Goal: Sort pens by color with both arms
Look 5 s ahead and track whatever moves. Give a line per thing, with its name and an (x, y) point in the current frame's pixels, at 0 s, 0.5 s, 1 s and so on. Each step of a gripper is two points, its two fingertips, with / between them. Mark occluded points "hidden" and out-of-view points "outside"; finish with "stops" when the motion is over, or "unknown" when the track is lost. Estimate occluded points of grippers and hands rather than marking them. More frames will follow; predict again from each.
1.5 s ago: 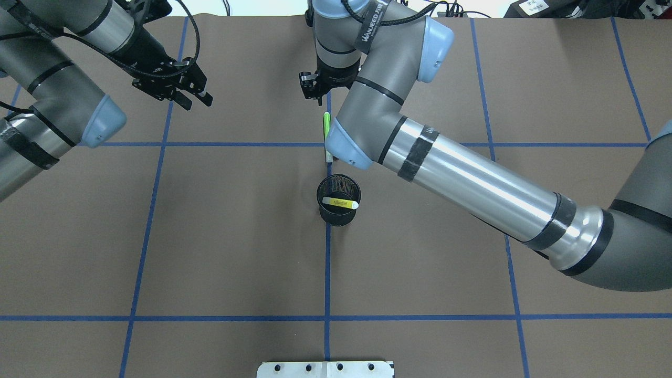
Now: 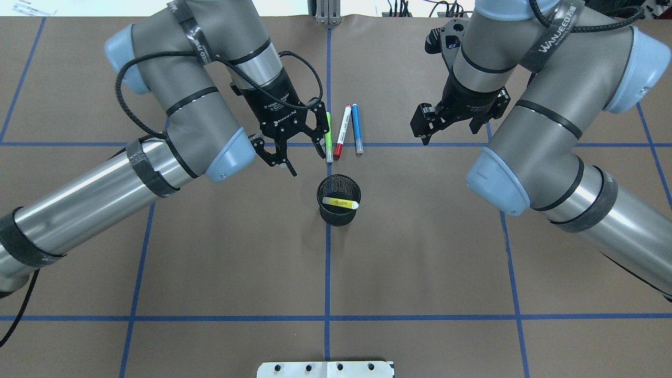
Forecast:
yellow highlighter pen: (340, 203) (340, 203) (340, 203) (340, 203) (340, 203) (340, 203) (340, 203) (341, 203) (344, 202) (345, 196) (347, 190)
robot's left gripper: (294, 171)/(320, 154) (320, 178)/(348, 161) (322, 190)/(354, 171) (330, 201)/(360, 184) (335, 203)/(361, 189) (339, 207)/(360, 195) (342, 211)/(361, 201) (345, 210)/(358, 203) (346, 210)/(354, 206) (348, 211)/(355, 207) (349, 198)/(357, 193)

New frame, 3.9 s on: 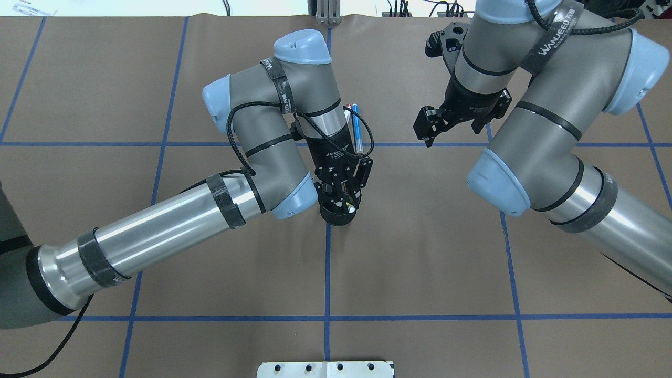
yellow highlighter pen: (343, 203) (345, 197) (347, 191) (331, 154) (306, 105) (302, 109) (299, 113) (300, 123) (307, 136) stops
robot's left gripper: (346, 210)/(354, 206) (348, 211)/(355, 207) (349, 199)/(357, 195) (341, 166)/(350, 161) (302, 108)/(310, 103) (275, 91)/(283, 89) (281, 112)/(288, 112) (296, 139)/(303, 139) (296, 140)/(312, 141) (254, 99)/(290, 100) (151, 56)/(186, 61)
robot's right gripper: (428, 143)/(472, 131) (428, 143)/(471, 131) (427, 144)/(471, 132) (429, 141)/(473, 129) (431, 140)/(475, 129) (437, 136)/(481, 125) (440, 136)/(485, 125) (441, 133)/(485, 122) (444, 128)/(489, 119) (474, 91)/(519, 82) (565, 41)/(605, 33)

